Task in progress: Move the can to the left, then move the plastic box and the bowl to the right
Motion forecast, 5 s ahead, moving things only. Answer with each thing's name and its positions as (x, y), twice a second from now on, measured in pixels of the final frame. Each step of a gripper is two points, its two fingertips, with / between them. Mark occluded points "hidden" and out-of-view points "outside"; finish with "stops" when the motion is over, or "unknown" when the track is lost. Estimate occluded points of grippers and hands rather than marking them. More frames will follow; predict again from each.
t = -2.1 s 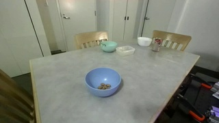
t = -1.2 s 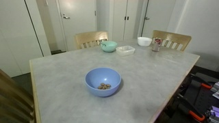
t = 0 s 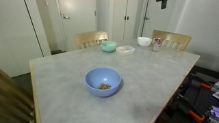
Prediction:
gripper: (163, 9)/(159, 2) (158, 13)/(156, 7) (156, 16)/(155, 12) (154, 23)/(151, 21) (152, 29)/(148, 28) (156, 30)/(152, 30) (161, 33)/(155, 34) (162, 36)/(155, 36) (163, 39)/(156, 39) stops

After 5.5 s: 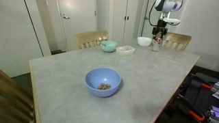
red and silver soda can: (157, 45) (157, 45) (157, 45) (152, 42) (145, 37) (139, 33) (133, 31) (128, 30) (123, 33) (120, 38) (118, 44)
gripper: (161, 40)/(155, 40) (161, 40)/(156, 40) (161, 40)/(157, 40) (156, 36)/(151, 36) (149, 31)/(145, 31) (143, 25)/(138, 26) (137, 22)/(132, 23) (131, 21)/(127, 22) (126, 23)/(122, 24) (123, 29)/(119, 30) (121, 35)/(117, 37)

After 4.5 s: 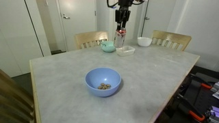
red and silver soda can: (120, 38) (118, 44) (118, 48) (119, 52) (119, 54) stops
gripper: (123, 29)/(119, 30) (121, 35)/(117, 36) (120, 40)/(117, 42) (121, 44)/(118, 47) (121, 42)/(117, 46) (123, 35)/(117, 37) (130, 30)/(123, 31) (136, 30)/(129, 31) (140, 35)/(133, 36) (142, 41)/(135, 43) (141, 46)/(134, 47)

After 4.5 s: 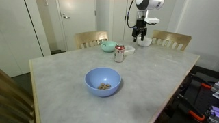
clear plastic box: (126, 51) (126, 51) (126, 51) (126, 51) (126, 50) (126, 50) (130, 46) (135, 45) (139, 47) (143, 48) (145, 49)
gripper: (142, 41)/(135, 42) (141, 46)/(135, 47) (137, 48)/(131, 48) (135, 49)/(130, 49) (133, 50)/(132, 50) (133, 50)/(133, 50) (137, 47)/(136, 47) (146, 46)/(145, 46) (152, 48)/(152, 48) (153, 50)/(152, 49) (154, 47)/(148, 45)

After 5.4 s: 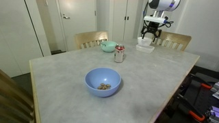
gripper: (153, 42)/(143, 39) (153, 36)/(141, 33) (152, 34)/(139, 32) (150, 34)/(136, 32) (150, 38)/(135, 37) (146, 46)/(131, 45) (144, 52)/(129, 54) (136, 62)/(122, 65) (123, 67)/(108, 69) (121, 70)/(106, 72) (120, 73)/(111, 74)

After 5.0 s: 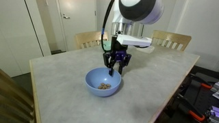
blue bowl with nuts: (103, 82) (103, 79) (103, 75) (103, 66) (104, 55) (108, 45) (116, 37) (127, 33) (139, 32) (150, 34) (161, 36)
gripper: (120, 73)/(111, 74) (116, 75)/(115, 75) (117, 73)/(116, 73) (116, 64)/(116, 64) (116, 53)/(116, 53) (119, 44)/(119, 44) (127, 37)/(126, 37) (138, 34)/(137, 34) (148, 33)/(148, 33) (160, 34)/(160, 34) (171, 37)/(171, 37)

